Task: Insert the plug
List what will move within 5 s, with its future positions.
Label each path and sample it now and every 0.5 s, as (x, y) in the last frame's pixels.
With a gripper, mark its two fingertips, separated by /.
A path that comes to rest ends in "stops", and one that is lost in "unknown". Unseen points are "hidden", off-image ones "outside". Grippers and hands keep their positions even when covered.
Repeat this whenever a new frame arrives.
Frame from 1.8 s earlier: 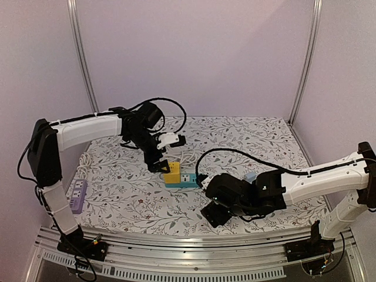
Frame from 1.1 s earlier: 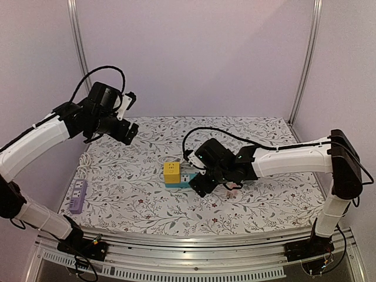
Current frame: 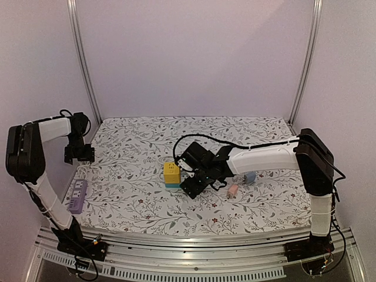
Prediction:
purple power strip: (78, 196) (81, 196) (89, 199) (113, 204) (145, 203) (160, 201) (165, 200) stops
teal power strip: (184, 180) (184, 180) (181, 173) (180, 162) (180, 156) stops
yellow cube adapter: (172, 172) (172, 172) (169, 165) (170, 156) (171, 153) (171, 153) (171, 153) hidden hidden hidden (171, 153)
robot's left gripper: (72, 163)/(90, 163) (76, 168)/(89, 168) (87, 169)/(93, 169) (110, 174)/(117, 172) (141, 172)/(147, 169) (145, 174)/(153, 168) (139, 169)/(158, 157) (149, 142)/(174, 146) (174, 151)/(197, 163) (209, 174)/(224, 187) (221, 187)/(233, 196)
robot's right gripper: (186, 191)/(201, 176) (188, 189)/(203, 175) (187, 180)/(202, 168) (190, 163)/(205, 153) (194, 157)/(209, 147) (210, 151)/(229, 142) (227, 161)/(249, 159) (228, 149)/(251, 152) (254, 148)/(272, 163) (259, 157)/(277, 174) (260, 160)/(279, 178)

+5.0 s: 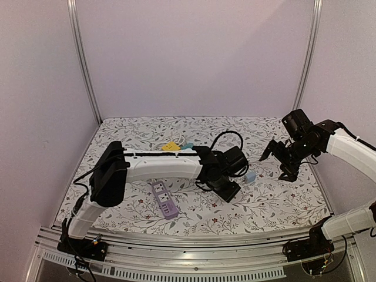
pink plug: hidden hidden hidden hidden hidden (232, 183) (223, 163) (219, 154) (217, 151) (217, 150) (215, 153)
robot's left gripper: (221, 187)/(233, 197) (224, 193)/(233, 200) (226, 192)/(233, 198) (227, 193)/(233, 198) (229, 193)/(234, 197) (221, 183)/(226, 185) (215, 166)/(219, 165) (209, 156)/(210, 153) (209, 156)/(209, 152) (209, 155)/(209, 151) (207, 160)/(210, 149)
robot's right gripper: (260, 160)/(279, 178) (259, 161)/(278, 179) (259, 162)/(277, 179) (258, 162)/(277, 179) (258, 163)/(277, 180) (250, 149)/(269, 162) (238, 138)/(245, 148) (229, 143)/(229, 153) (217, 146)/(217, 153) (216, 149)/(215, 153) (213, 151)/(213, 154)

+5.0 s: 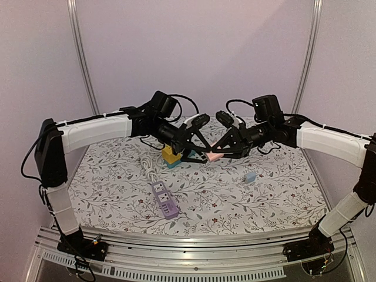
purple power strip: (165, 200) (165, 200) (165, 200) (165, 200) (165, 200) (175, 210) (181, 215) (181, 215) (181, 215) (181, 215) (186, 213)
pink plug: (214, 153) (203, 153) (173, 165) (180, 178) (186, 184) (186, 184) (185, 189) (182, 195) stops
robot's left gripper: (206, 160)/(210, 149) (174, 148)/(185, 143) (136, 159)/(152, 160) (136, 170)/(150, 171) (146, 171)/(154, 171) (159, 182)/(166, 182) (160, 183)/(169, 182) (158, 177)/(173, 176) (155, 178)/(170, 177) (155, 177)/(169, 176) (151, 174)/(166, 172)
robot's right gripper: (213, 151)/(213, 154) (207, 154)/(209, 157) (170, 164)/(176, 165) (176, 175)/(182, 175) (183, 184)/(190, 184) (181, 178)/(188, 178) (181, 189)/(187, 189) (178, 194)/(185, 193) (178, 196)/(185, 195) (178, 195)/(185, 194) (180, 195)/(187, 193)

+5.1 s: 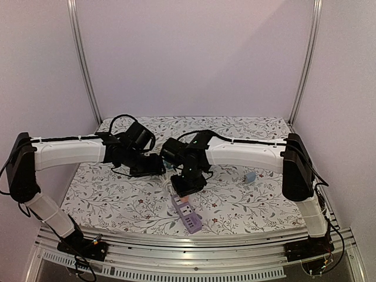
robot's left gripper: (150, 173)/(165, 171) (149, 172)/(163, 170) (146, 169)/(162, 167) (140, 166)/(162, 164) (134, 156)/(157, 154) (126, 141)/(149, 139) (165, 138)/(185, 144) (218, 158)/(232, 173) (238, 177)/(248, 193) (242, 174)/(252, 189) (240, 171)/(249, 183)
robot's right gripper: (182, 195)/(189, 192) (188, 193)/(195, 190) (188, 194)/(195, 191) (188, 194)/(194, 191) (181, 190)/(192, 185) (180, 166)/(196, 163) (227, 153)/(244, 156) (254, 154)/(268, 162) (264, 156)/(278, 165) stops

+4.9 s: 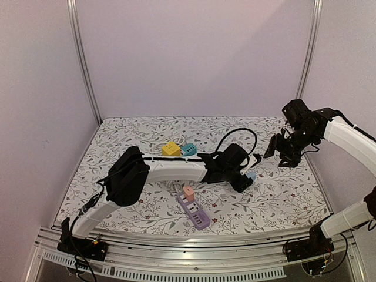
light blue plug: (250, 177) (250, 177) (250, 177) (243, 163) (228, 147) (225, 130) (224, 130) (222, 135) (220, 139) (217, 142) (202, 163)
robot's left gripper: (241, 171)/(250, 183) (243, 173)/(250, 181) (247, 174)/(250, 178) (239, 162)/(242, 164) (223, 145)/(226, 143) (220, 127)/(219, 123) (217, 131)/(216, 127) (218, 132)/(217, 129) (213, 136)/(215, 130) (192, 132)/(204, 132) (132, 119)/(154, 118)
robot's right gripper: (265, 157)/(279, 165) (264, 157)/(278, 164) (263, 155)/(276, 162) (261, 144)/(274, 150) (246, 122)/(252, 128) (235, 125)/(235, 131) (228, 126)/(228, 133) (222, 133)/(222, 138) (221, 137)/(221, 140) (217, 142)/(219, 145) (200, 162)/(204, 163)

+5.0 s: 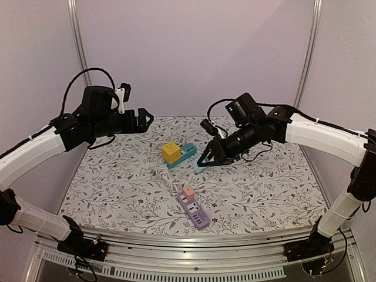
light blue plug: (200, 164) (195, 190) (196, 195) (198, 201) stops
robot's left gripper: (131, 120)/(153, 118) (121, 125)/(144, 124) (120, 129)/(143, 127) (119, 129)/(142, 128) (119, 129)/(142, 128) (120, 129)/(143, 129) (121, 131)/(145, 131) (123, 130)/(146, 131) (123, 128)/(147, 129) (122, 126)/(146, 127) (120, 123)/(144, 124)
robot's right gripper: (199, 165)/(203, 165) (192, 191)/(198, 189) (197, 199)/(204, 197) (195, 203)/(202, 201) (196, 203)/(202, 201) (196, 204)/(202, 201) (196, 204)/(203, 201) (196, 205)/(202, 202) (195, 203)/(202, 200) (178, 184)/(197, 177) (191, 141)/(218, 137)

